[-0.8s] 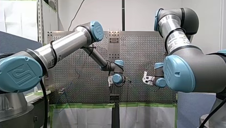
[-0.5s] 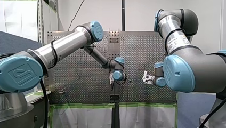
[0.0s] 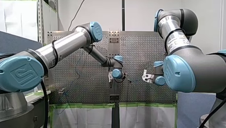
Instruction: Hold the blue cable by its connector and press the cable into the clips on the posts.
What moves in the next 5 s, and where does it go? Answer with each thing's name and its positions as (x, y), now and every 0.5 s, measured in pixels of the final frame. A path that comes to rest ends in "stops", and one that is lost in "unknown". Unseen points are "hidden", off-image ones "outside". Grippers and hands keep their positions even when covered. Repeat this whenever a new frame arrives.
robot's left gripper: (124, 76) (123, 76) (123, 79) (127, 77) (130, 82) (130, 83) (131, 82) (131, 82) (131, 82) (132, 75) (128, 68)

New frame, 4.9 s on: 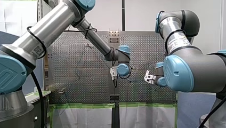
robot's left gripper: (129, 69) (125, 63) (121, 57) (116, 54) (109, 54) (103, 62) (101, 65) stops
robot's right gripper: (151, 80) (151, 80) (151, 81) (152, 81) (156, 78) (157, 71) (156, 67) stops

